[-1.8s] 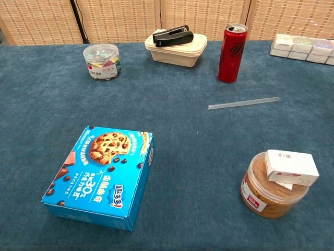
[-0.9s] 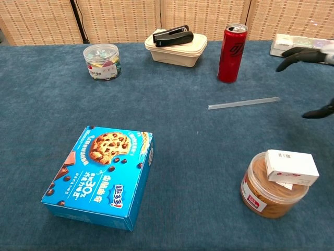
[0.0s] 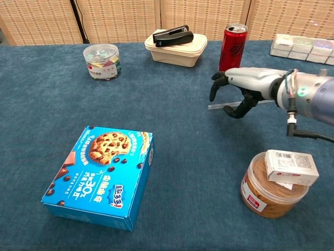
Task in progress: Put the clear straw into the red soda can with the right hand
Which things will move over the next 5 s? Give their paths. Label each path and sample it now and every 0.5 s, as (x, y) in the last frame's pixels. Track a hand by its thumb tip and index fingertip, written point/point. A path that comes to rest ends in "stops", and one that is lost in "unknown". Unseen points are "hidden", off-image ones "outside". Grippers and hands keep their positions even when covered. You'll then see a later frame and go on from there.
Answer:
clear straw: (244, 103) (244, 103) (244, 103) (244, 103) (244, 103) (243, 99) (242, 85) (237, 35) hidden (221, 3) (224, 4)
right robot hand: (225, 108)/(211, 100) (218, 104)/(206, 96) (214, 105)/(205, 96) (212, 108)/(205, 98) (214, 109)/(209, 102) (215, 105)/(211, 100) (214, 87)/(211, 83) (217, 37)/(211, 34) outside outside outside

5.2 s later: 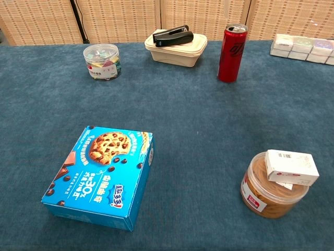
clear straw: (226, 4) (231, 5) (235, 5) (234, 5) (229, 5) (229, 6) (228, 8) (230, 13) (231, 24) (231, 32) (230, 38)

